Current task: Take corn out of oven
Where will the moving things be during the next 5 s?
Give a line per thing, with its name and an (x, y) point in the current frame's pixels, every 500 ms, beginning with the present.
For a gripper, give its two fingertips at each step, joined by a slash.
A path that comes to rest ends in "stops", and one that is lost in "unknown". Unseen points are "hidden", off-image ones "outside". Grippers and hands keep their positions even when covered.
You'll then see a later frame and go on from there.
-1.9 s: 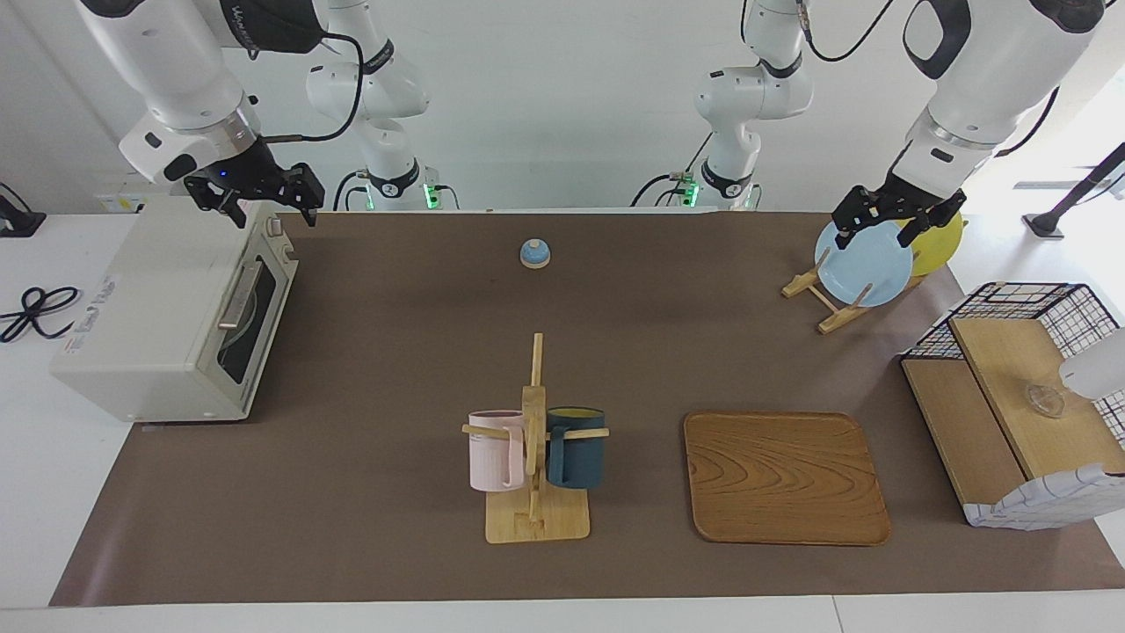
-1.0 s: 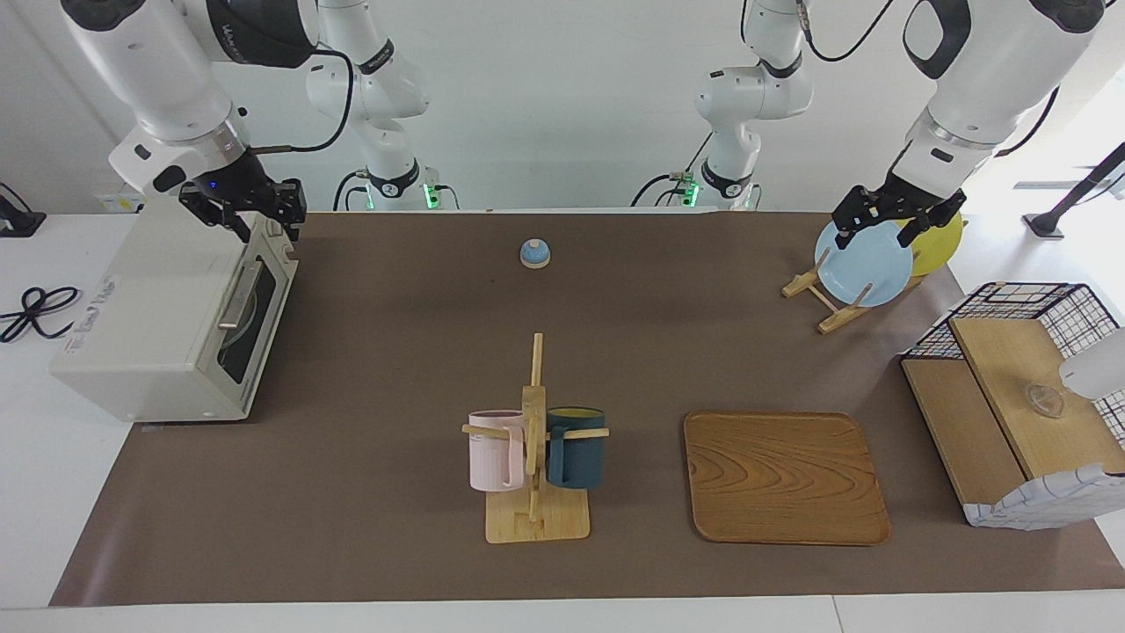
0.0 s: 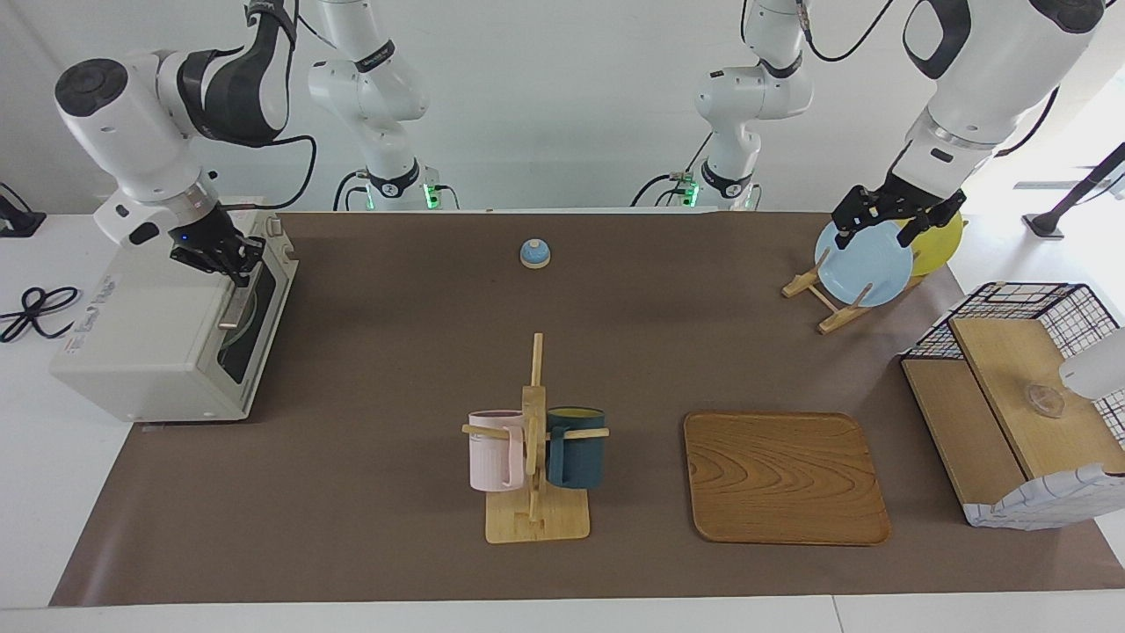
toaster oven door: (251, 320) (251, 320) (251, 320) (256, 320) (269, 323) (288, 330) (302, 339) (305, 342) stops
light green plate: hidden hidden hidden hidden (230, 318) (234, 318) (239, 318) (243, 319) (247, 320) (251, 320) (256, 322)
yellow corn cob: hidden hidden hidden hidden hidden (227, 315) (236, 313) (242, 314) (248, 315) stops
robot's right gripper: (243, 282)/(243, 282) (236, 291)/(236, 291) (239, 292)/(239, 292) (251, 294)/(251, 294) (283, 302)/(283, 302) (324, 329)/(325, 329) (348, 347)/(348, 347) (355, 356)/(356, 356) (356, 356)/(356, 356) (374, 353)/(374, 353) (332, 324)/(337, 324)

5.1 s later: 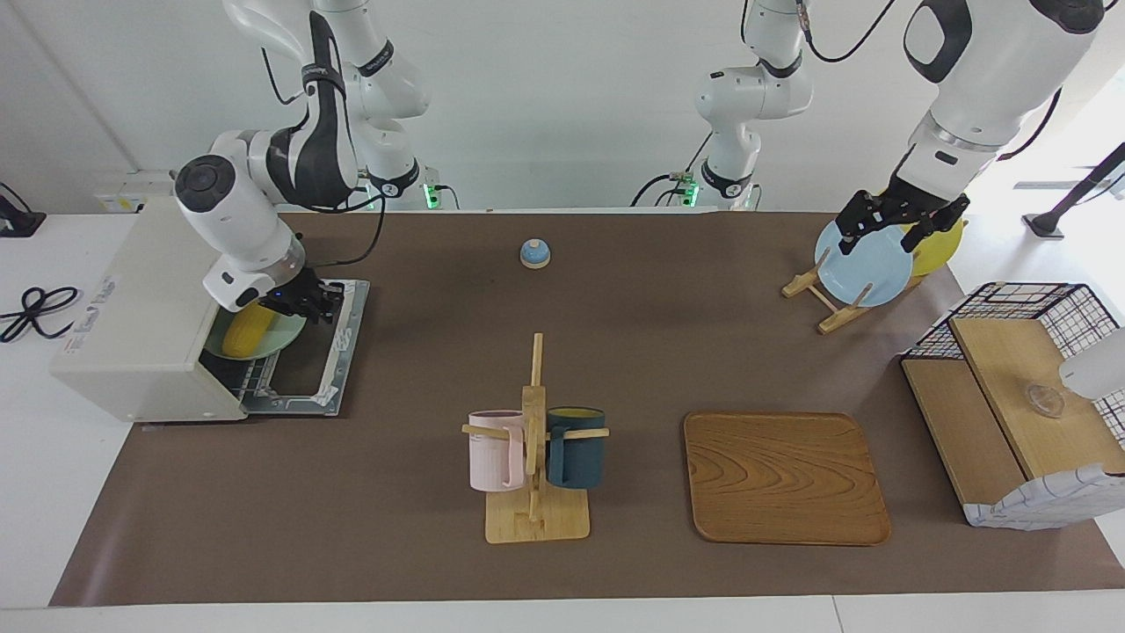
light green plate: (257, 322) (257, 322) (256, 321) (254, 319) (260, 318) (303, 317) (390, 303) (478, 316) (523, 336) (537, 341) (538, 341)
yellow corn cob: (253, 316) (253, 316) (253, 316) (250, 315) (258, 316) (294, 312) (373, 294) (462, 309) (507, 331) (524, 334) (526, 334)
robot's left gripper: (849, 251)/(906, 247) (849, 251)/(906, 247) (847, 251)/(905, 247) (845, 251)/(903, 248) (845, 250)/(902, 247) (844, 250)/(902, 246) (845, 250)/(903, 247) (845, 251)/(903, 248) (847, 254)/(905, 250) (846, 256)/(905, 253) (824, 257)/(883, 257)
robot's right gripper: (320, 322)/(330, 321) (302, 316)/(318, 316) (297, 313)/(314, 313) (295, 314)/(310, 314) (302, 311)/(306, 311) (345, 301)/(347, 301) (437, 288)/(438, 288) (527, 304)/(528, 304) (569, 332)/(570, 332) (581, 334)/(589, 335) (487, 305)/(504, 306)

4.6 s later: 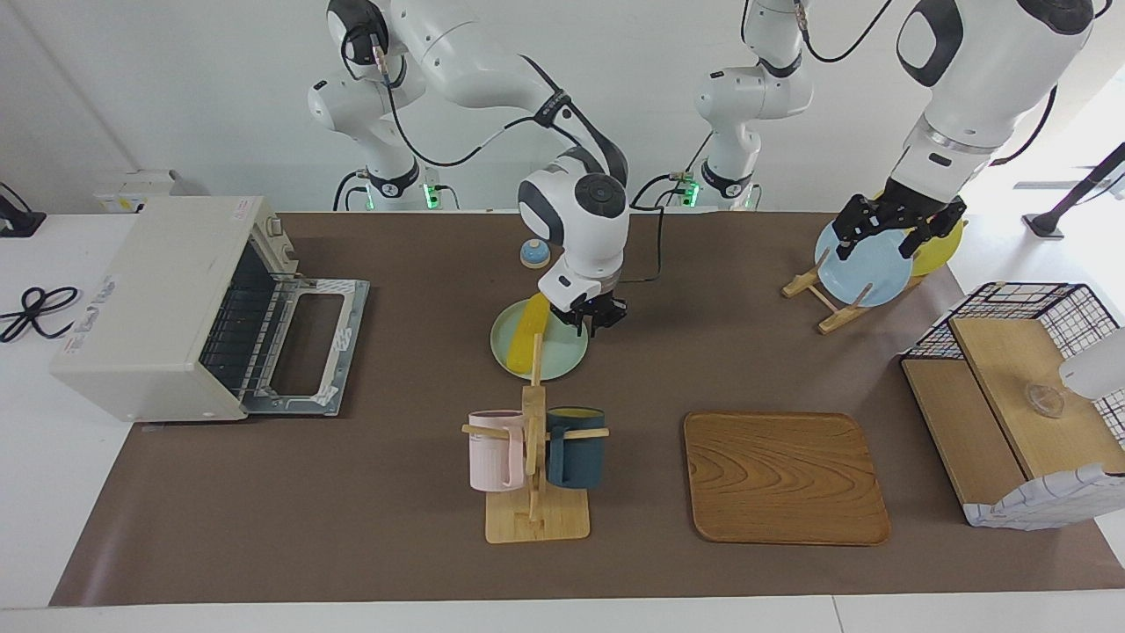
toaster oven door: (309, 346) (309, 346) (309, 346) (309, 346) (309, 346) (308, 345) (297, 336) (275, 325) (258, 320) stops
yellow corn cob: (526, 334) (526, 334) (526, 334) (526, 334) (526, 334) (526, 334) (526, 334) (534, 336) (553, 341) (686, 375) (772, 454)
robot's left gripper: (846, 256)/(905, 253) (814, 258)/(873, 259) (692, 279)/(747, 289) (577, 303)/(626, 315) (527, 325)/(573, 339) (508, 328)/(552, 342) (505, 327)/(548, 340) (512, 333)/(536, 340) (533, 339)/(559, 345) (675, 372)/(704, 374) (756, 457)/(783, 455)
robot's right gripper: (580, 335)/(590, 336) (472, 297)/(489, 298) (415, 316)/(415, 316) (397, 319)/(398, 319) (373, 312)/(374, 312) (368, 312)/(368, 312) (348, 294)/(349, 294) (300, 272)/(301, 272) (265, 265)/(265, 265) (250, 255)/(251, 255) (250, 235)/(258, 235)

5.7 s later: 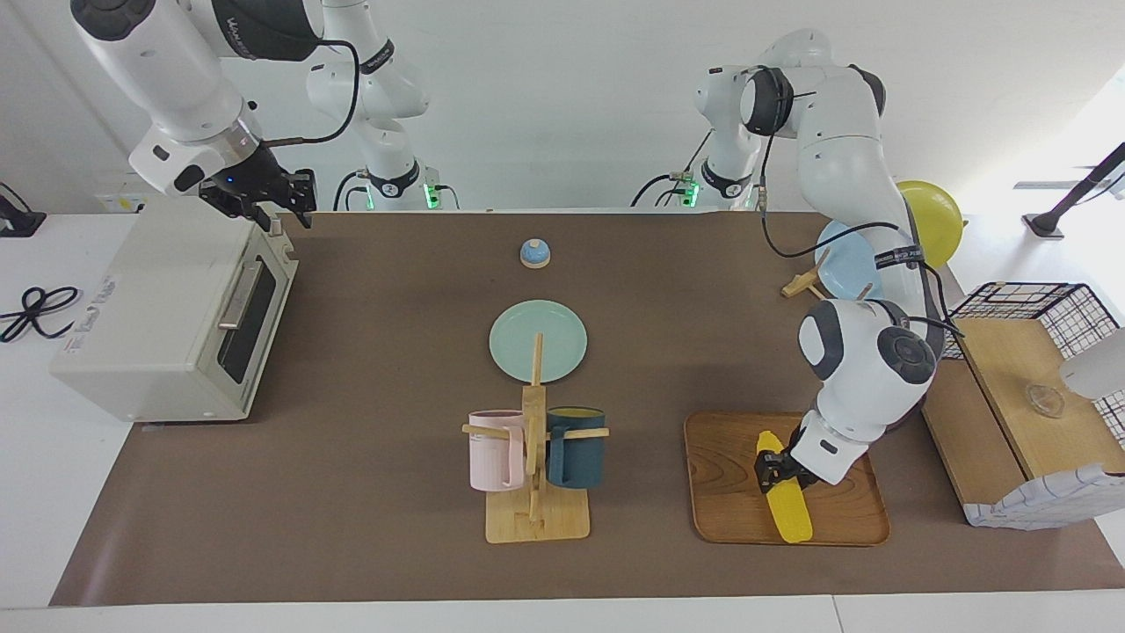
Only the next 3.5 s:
robot's left gripper: (767, 490)/(797, 489) (794, 469)/(846, 467) (841, 383)/(897, 379) (855, 271)/(913, 267) (853, 220)/(907, 215) (850, 232)/(905, 227) (853, 254)/(908, 248) (854, 242)/(911, 236)
robot's right gripper: (269, 226)/(304, 224) (250, 221)/(313, 217) (249, 221)/(311, 217) (239, 223)/(302, 219) (229, 223)/(292, 221) stops

